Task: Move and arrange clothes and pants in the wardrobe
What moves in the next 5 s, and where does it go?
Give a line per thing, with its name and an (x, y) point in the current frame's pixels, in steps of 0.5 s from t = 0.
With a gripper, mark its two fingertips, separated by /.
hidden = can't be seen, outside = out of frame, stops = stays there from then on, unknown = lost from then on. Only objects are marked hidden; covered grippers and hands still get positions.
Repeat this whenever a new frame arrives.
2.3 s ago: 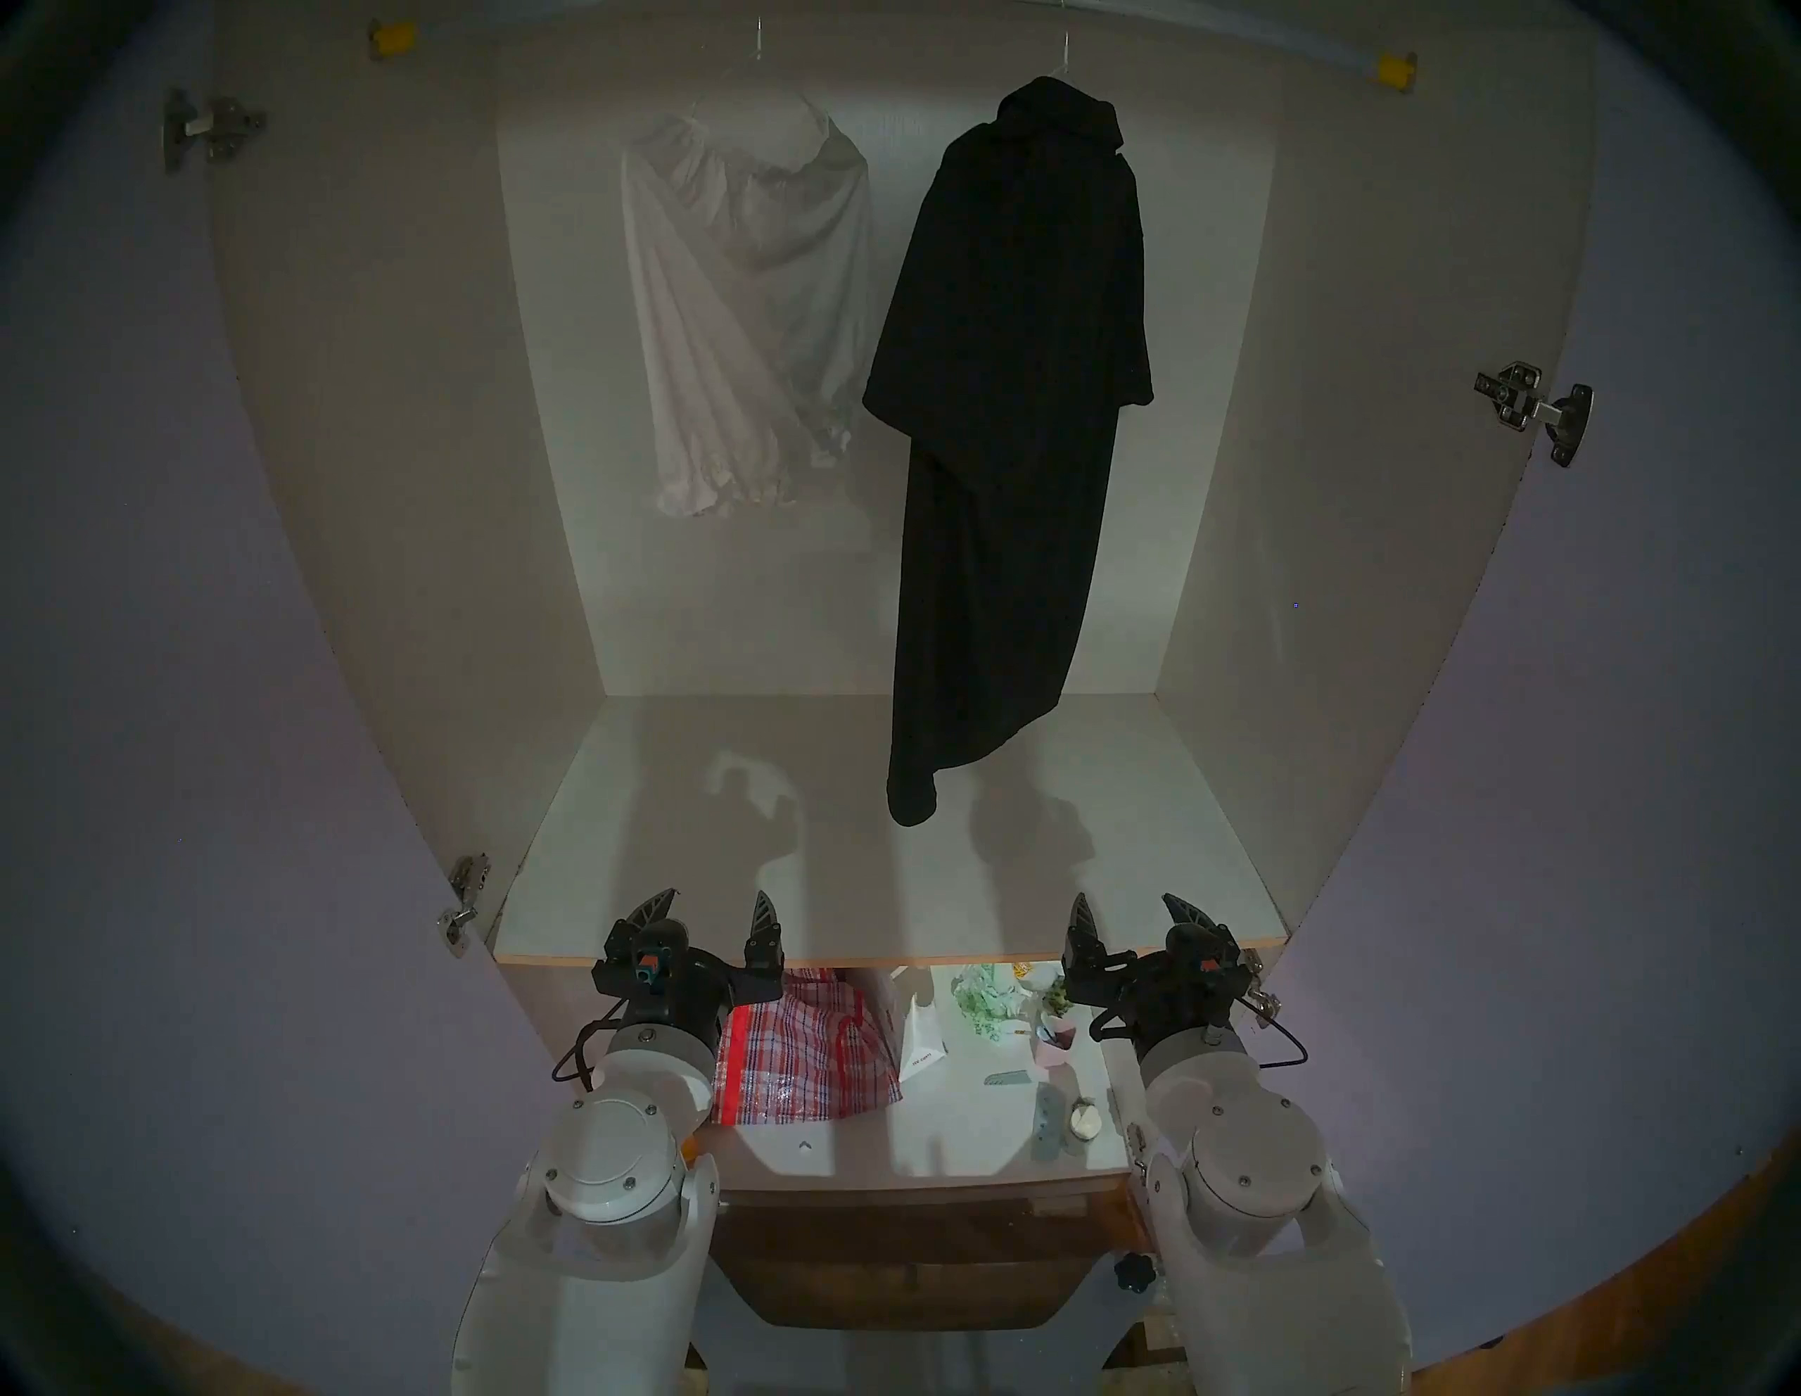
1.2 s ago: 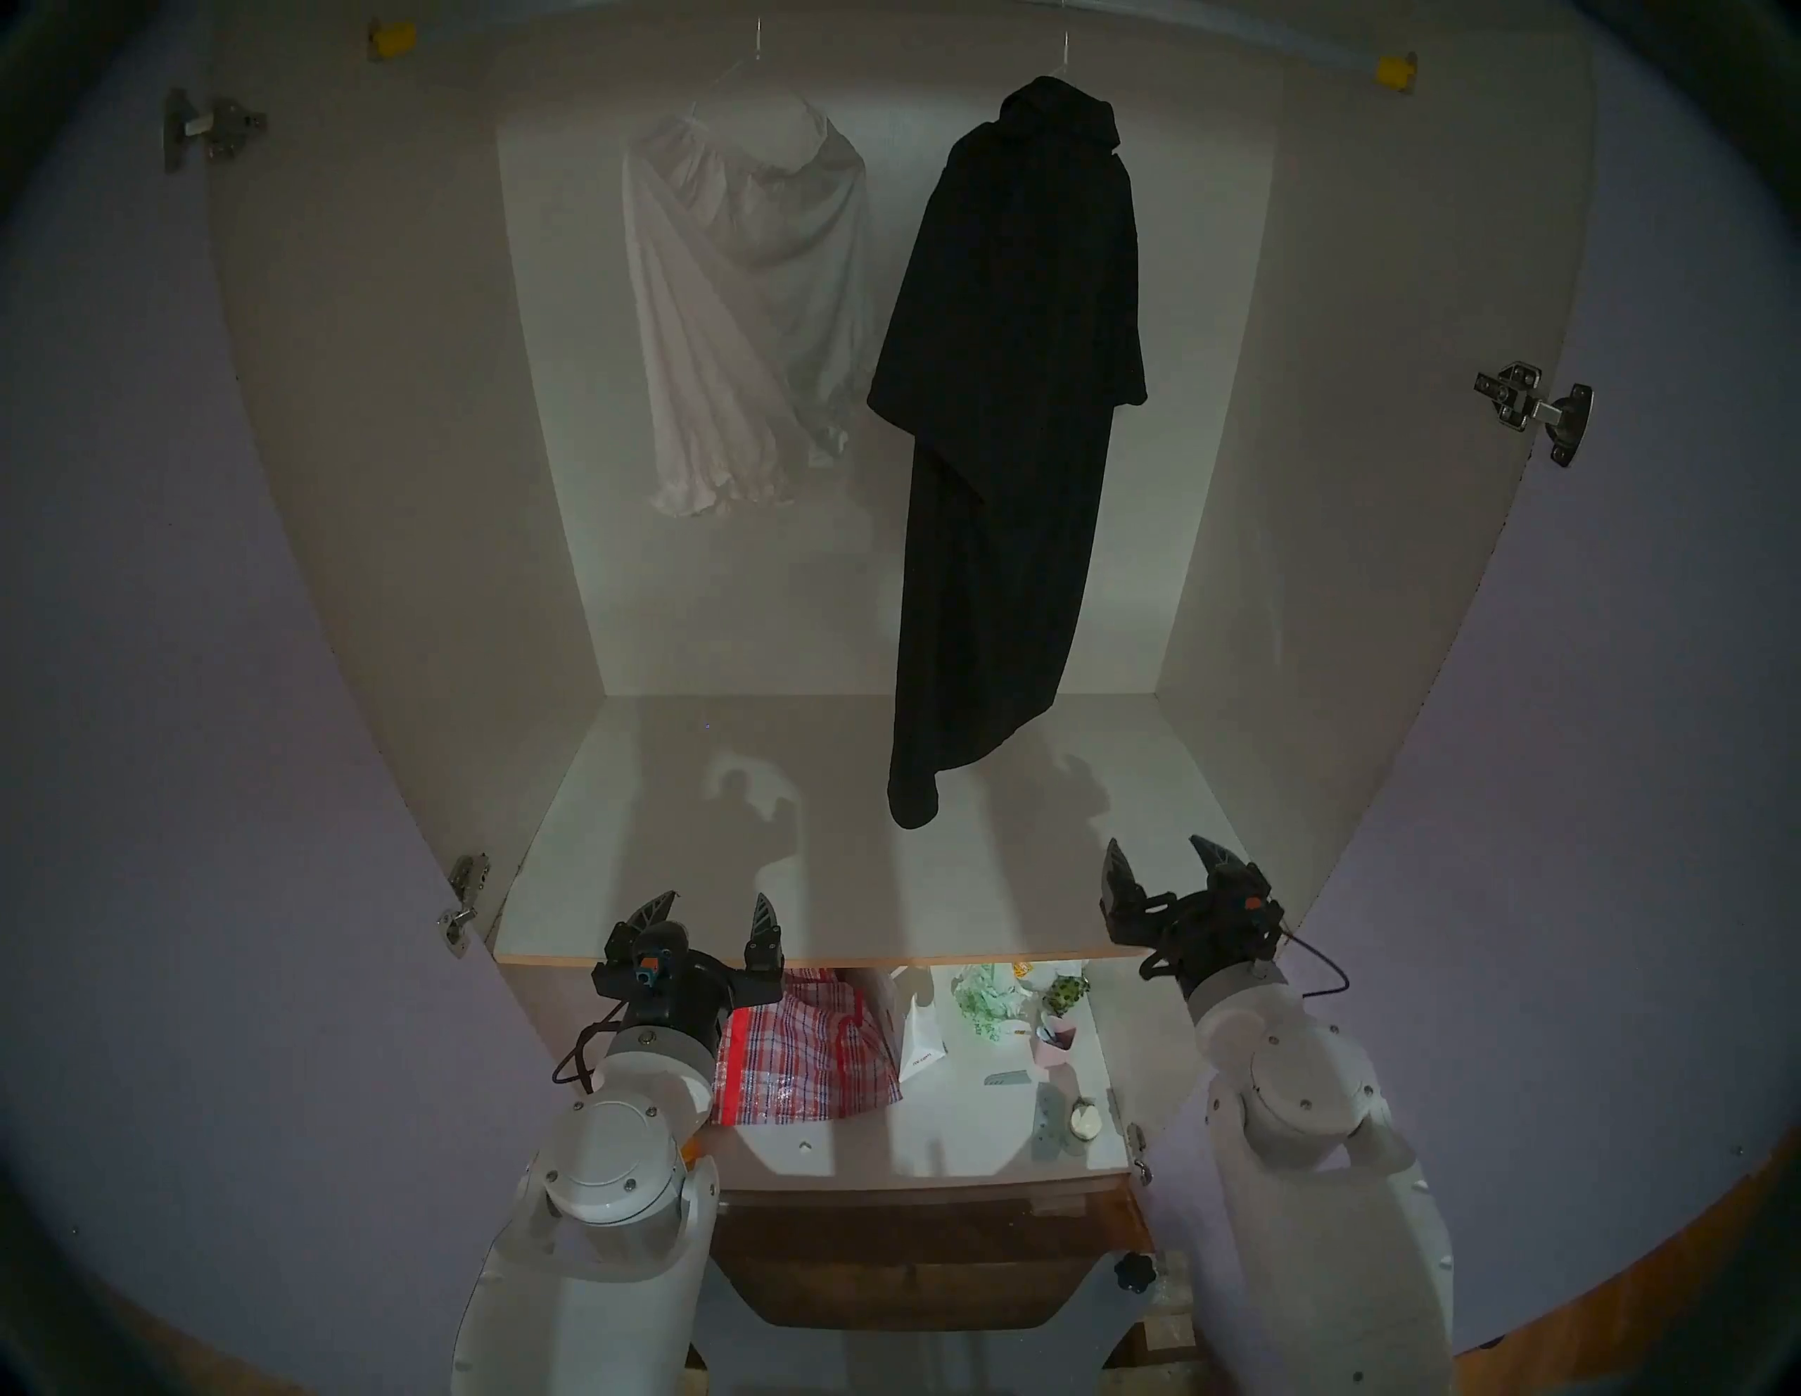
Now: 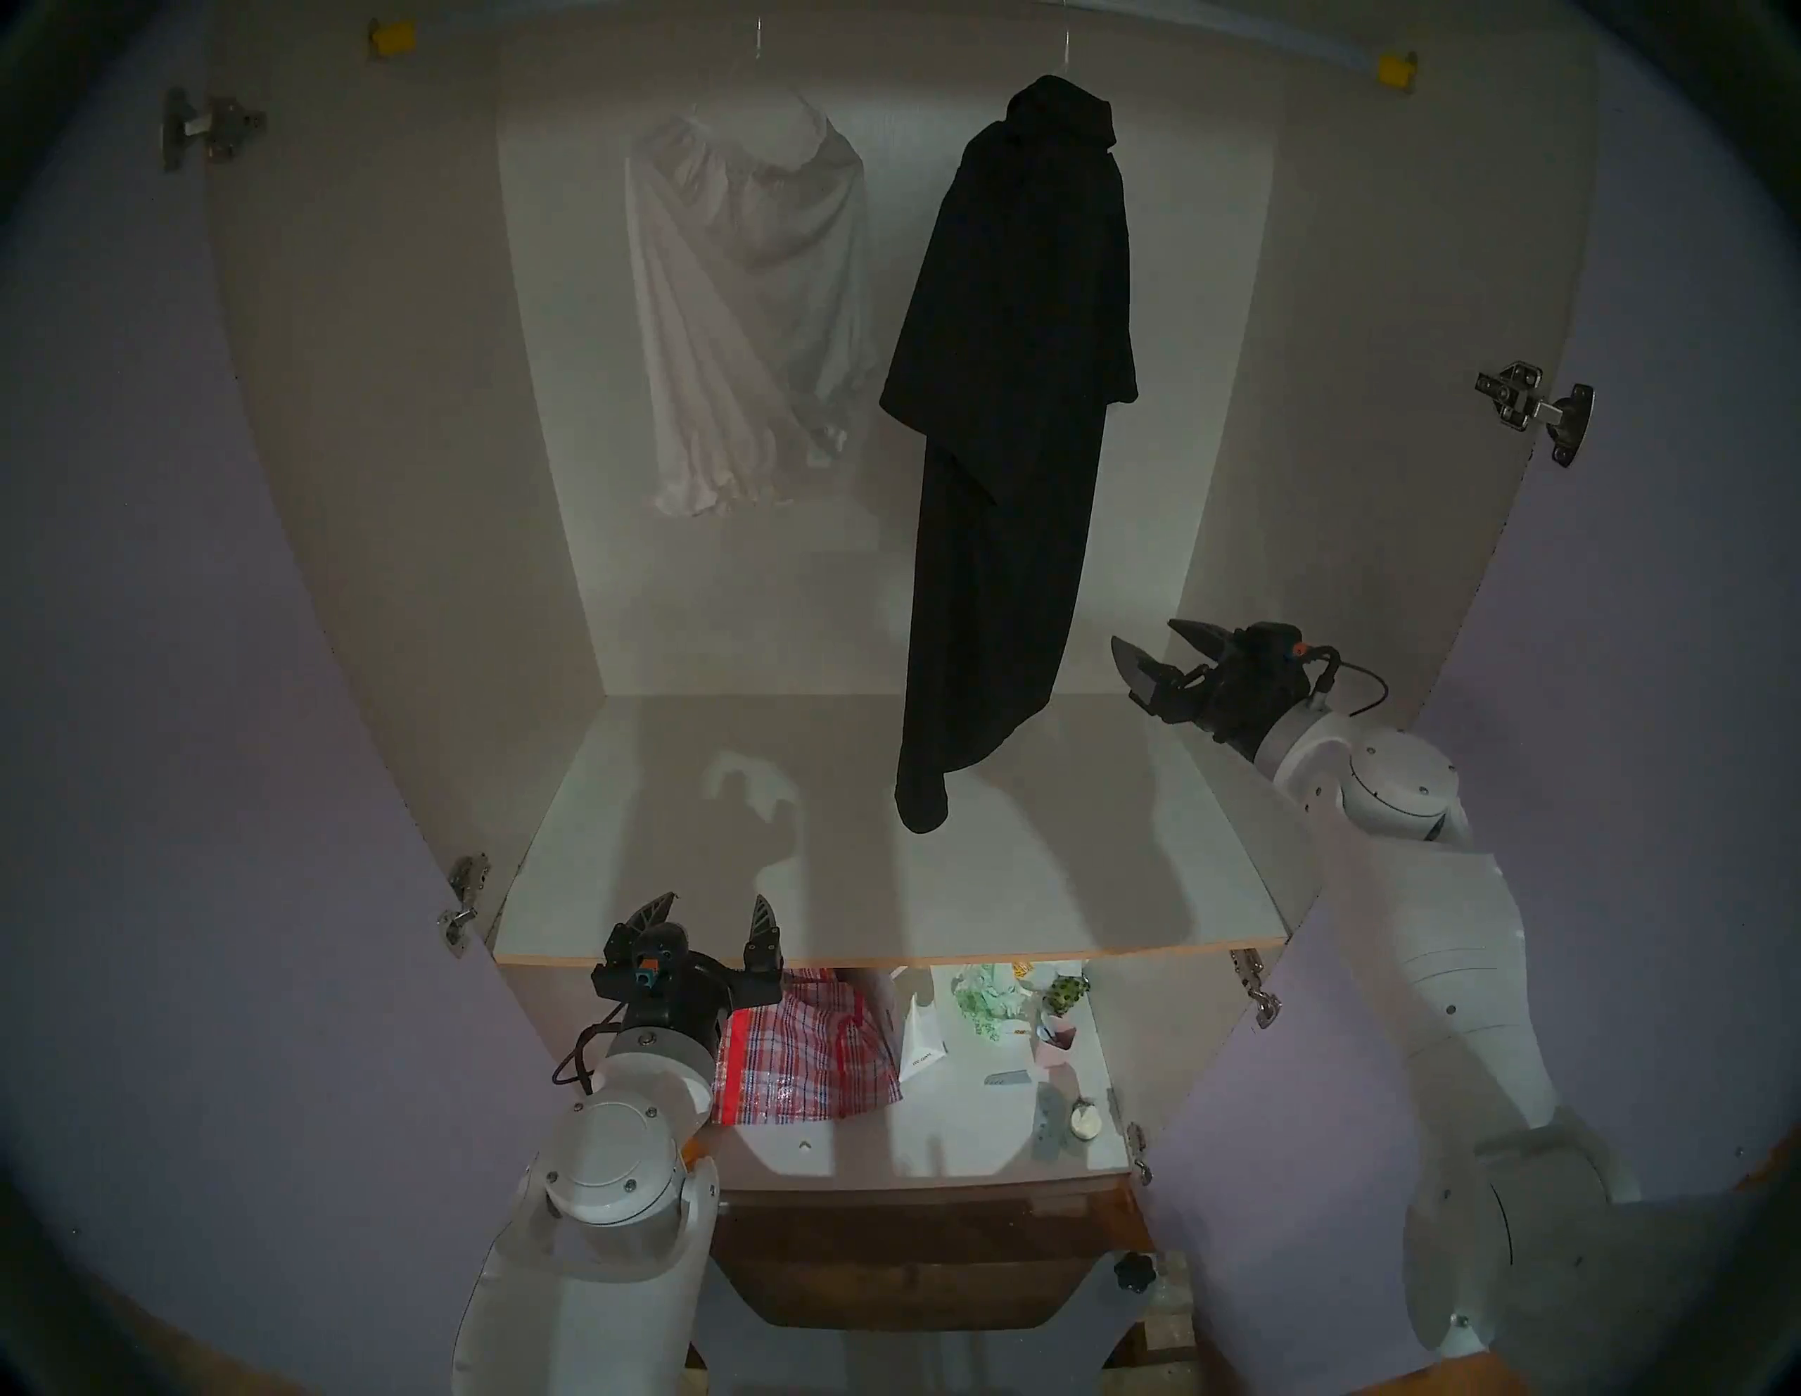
black short-sleeved shirt: (1010, 425) (1011, 426) (1013, 427) (1013, 429) (1013, 430) (1013, 433) (1013, 436) (968, 430) (806, 450) (771, 452) (773, 447)
white top: (748, 304) (748, 304) (748, 304) (748, 304) (748, 304) (749, 304) (751, 304) (751, 304) (718, 299) stops
robot's right gripper: (1169, 625)/(1114, 642) (1148, 614)/(1092, 629) (1149, 564)/(1093, 575) (1139, 505)/(1080, 512) (1140, 392)/(1076, 398) (1160, 368)/(1094, 376) (1156, 395)/(1091, 405) (994, 390)/(928, 407) (796, 379)/(727, 405) (699, 412)/(627, 441) (700, 425)/(631, 457)

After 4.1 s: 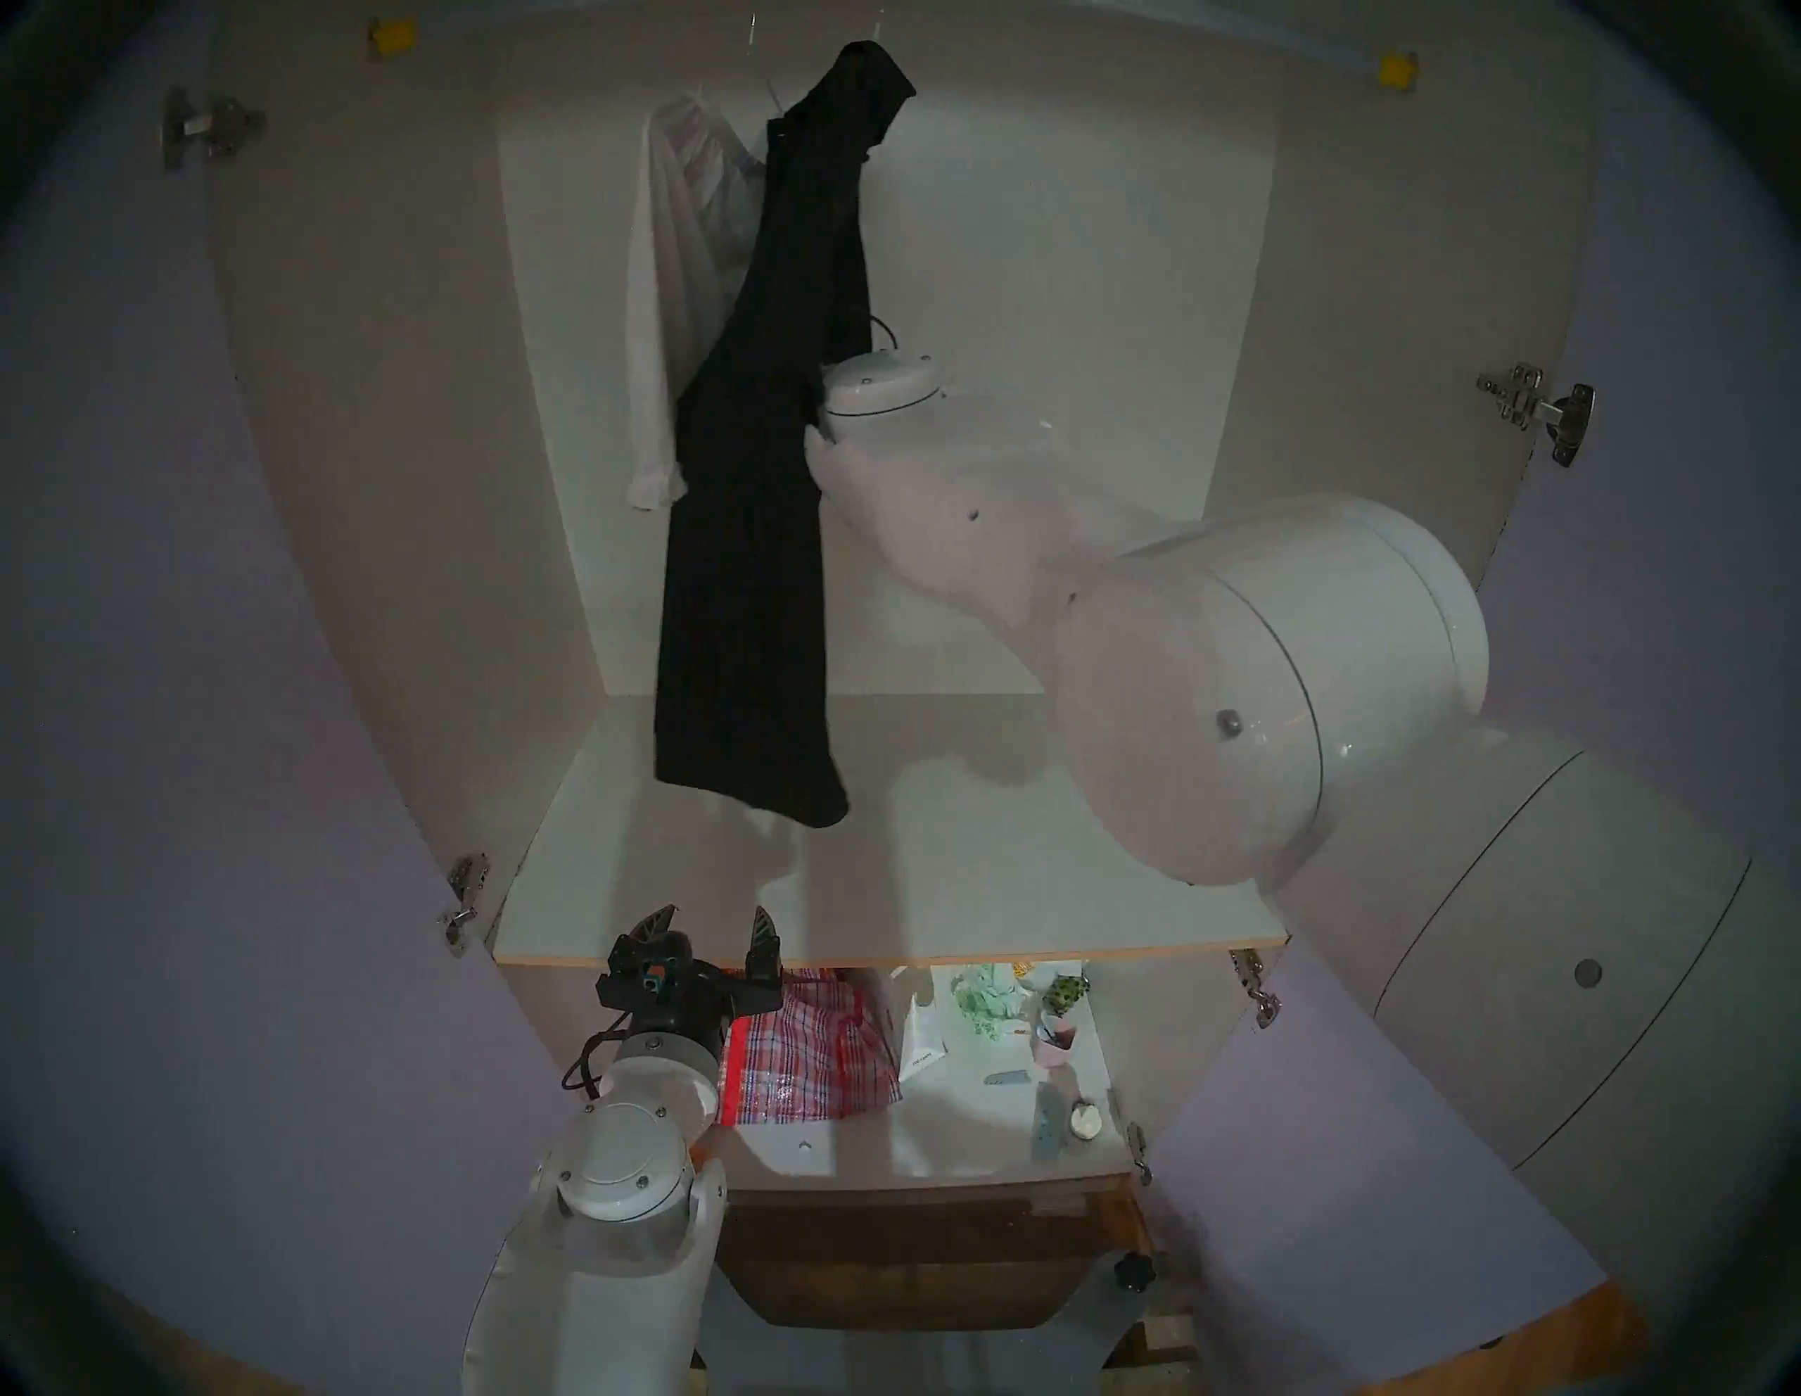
black short-sleeved shirt: (768, 456) (771, 451) (774, 447) (777, 442) (809, 448) (822, 448) (824, 440) (853, 439) (861, 445) (840, 437) (860, 443)
white top: (709, 298) (708, 304) (707, 310) (706, 315) (732, 307) (749, 305) (756, 307) (760, 306) stops
robot's left gripper: (671, 911)/(754, 910) (672, 912)/(754, 911) (672, 912)/(754, 911) (672, 904)/(755, 904) (670, 900)/(754, 900) (670, 899)/(754, 900) (671, 900)/(755, 901) (672, 900)/(756, 901) (672, 900)/(756, 901) (671, 900)/(756, 901) (735, 793)/(824, 801)
robot's right gripper: (763, 383)/(693, 410) (700, 415)/(630, 445) (701, 426)/(631, 458) (850, 410)/(785, 430) (953, 445)/(896, 449) (1016, 488)/(956, 493) (1083, 600)/(1026, 599) (1105, 713)/(1056, 720) (1159, 693)/(1110, 683) (1181, 683)/(1138, 650) (1176, 699)/(1132, 667)

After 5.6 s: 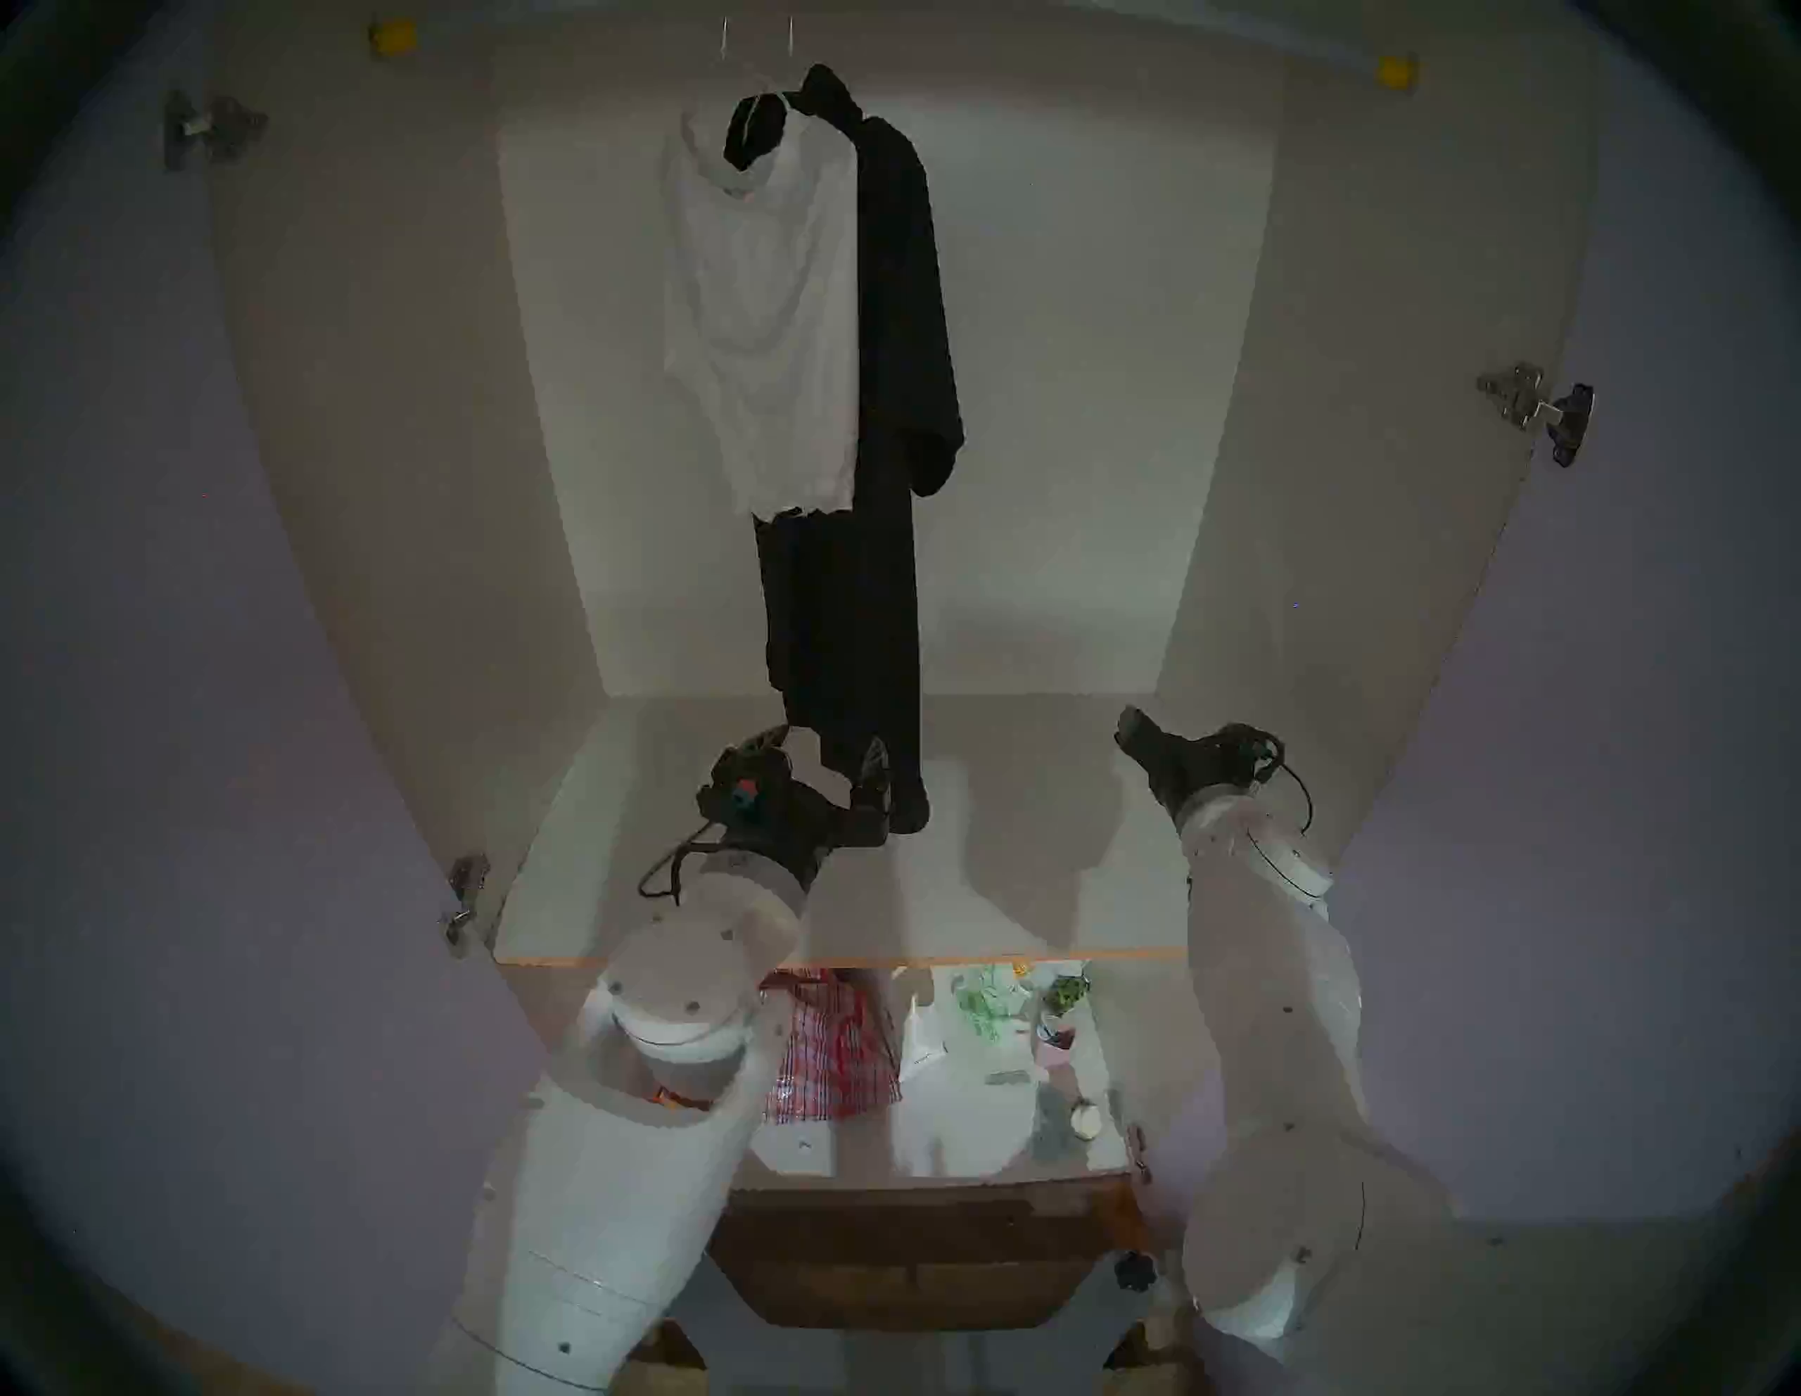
black short-sleeved shirt: (847, 439) (830, 433) (850, 436) (851, 433) (846, 434) (853, 436) (836, 431) (833, 431) (754, 406) (745, 390) (768, 406)
white top: (763, 307) (757, 307) (763, 304) (763, 306) (763, 304) (768, 304) (757, 307) (748, 304) (712, 304) hidden hidden
robot's left gripper: (785, 729)/(871, 739) (896, 696)/(982, 720) (919, 665)/(1002, 673) (976, 606)/(1056, 612) (1038, 552)/(1108, 577) (956, 520)/(1011, 556) (899, 478)/(955, 517) (822, 416)/(885, 448) (723, 401)/(787, 430) (846, 330)/(912, 368) (722, 301)/(799, 309)

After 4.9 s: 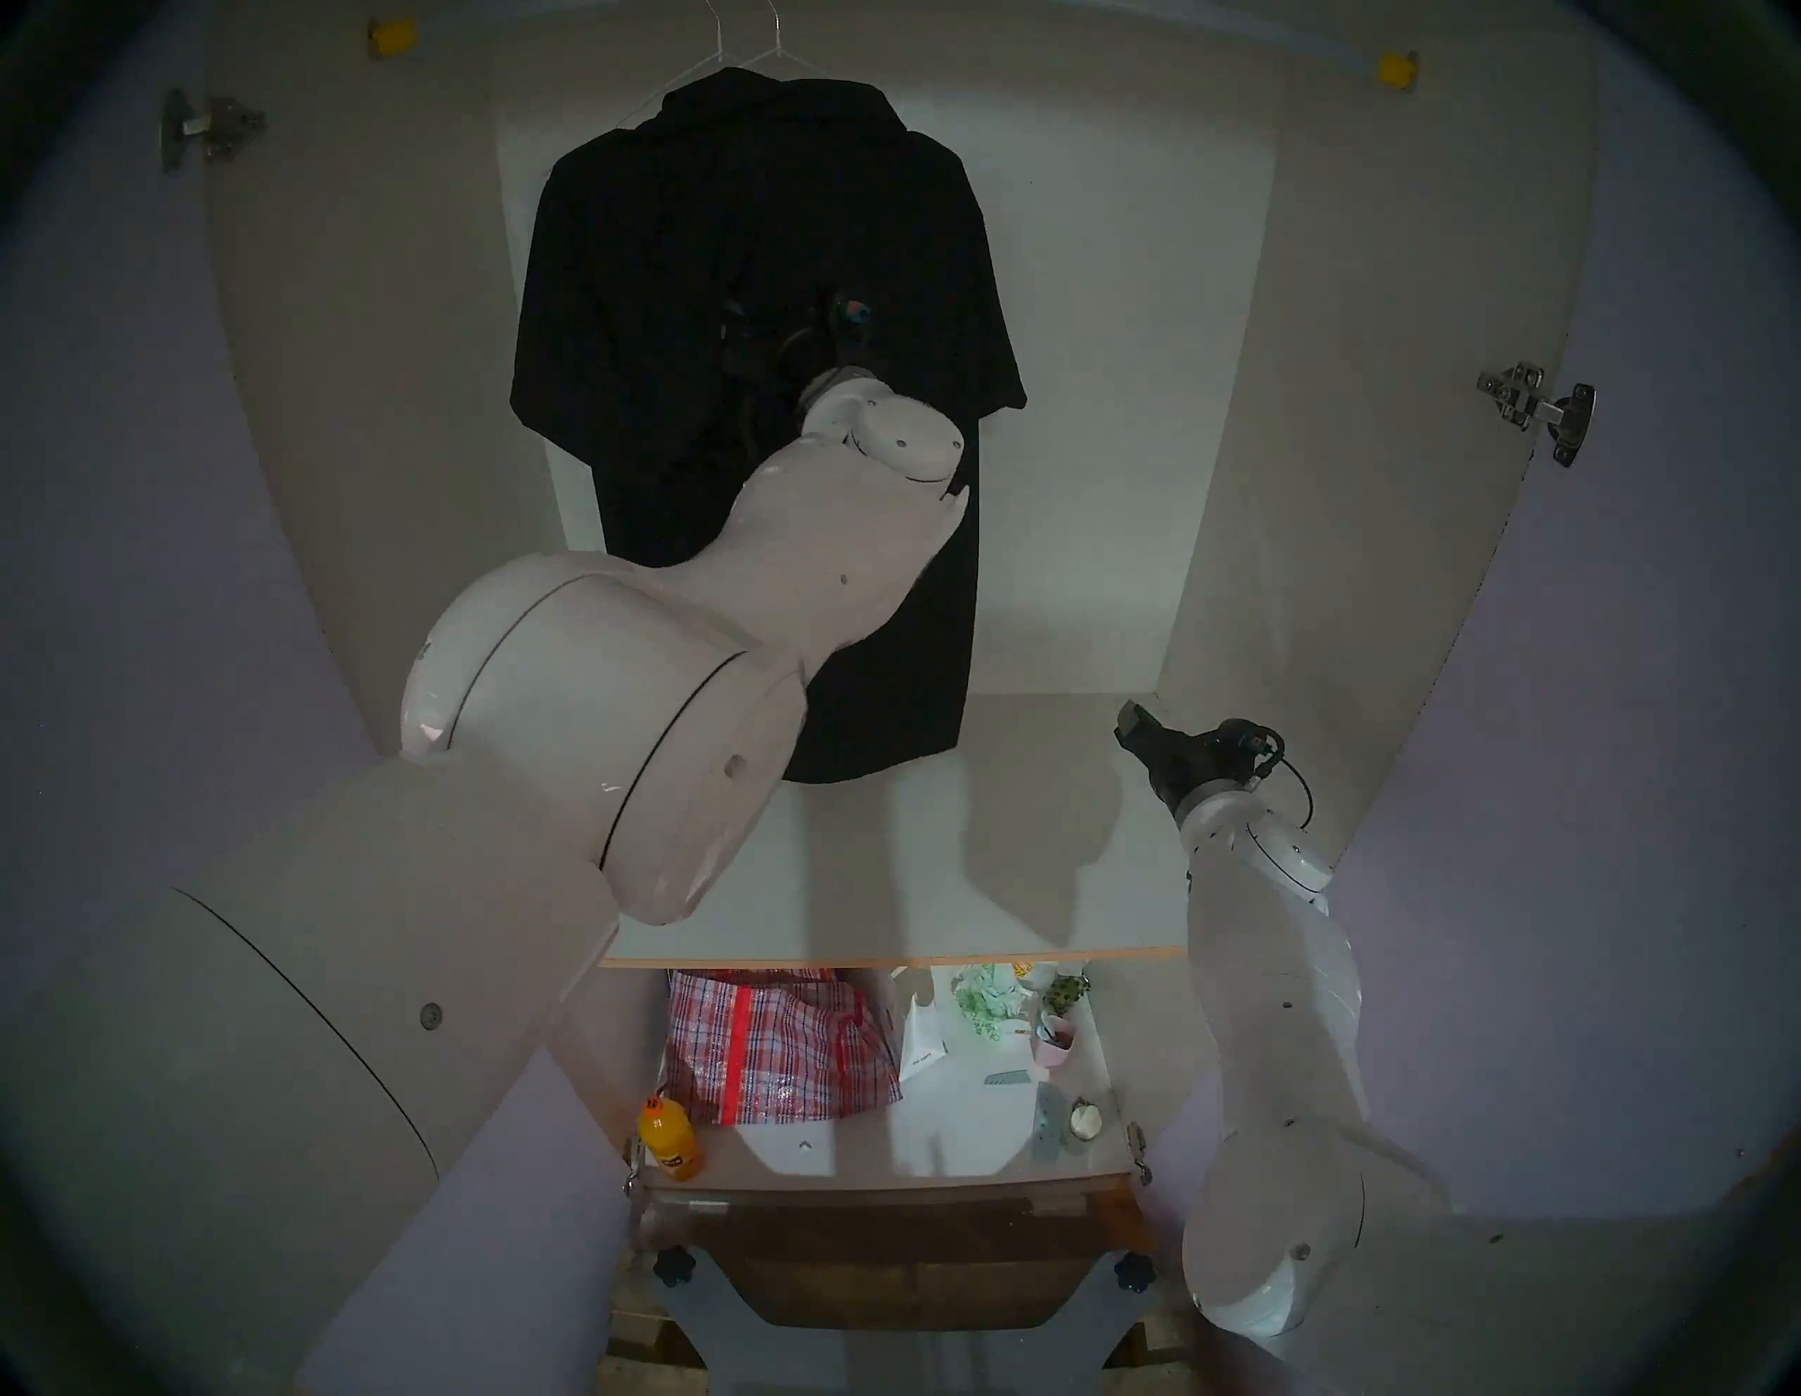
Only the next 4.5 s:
black short-sleeved shirt: (774, 408) (746, 397) (692, 401) (660, 402) (644, 401) (628, 400) (652, 406) (674, 415) (636, 410) (594, 402)
robot's left gripper: (728, 305)/(805, 312) (727, 290)/(802, 305) (607, 321)/(679, 340) (548, 341)/(620, 358) (443, 365)/(517, 378) (490, 402)/(563, 415) (564, 374)/(635, 405) (649, 489)/(694, 548) (560, 565)/(619, 616) (596, 602)/(656, 653)

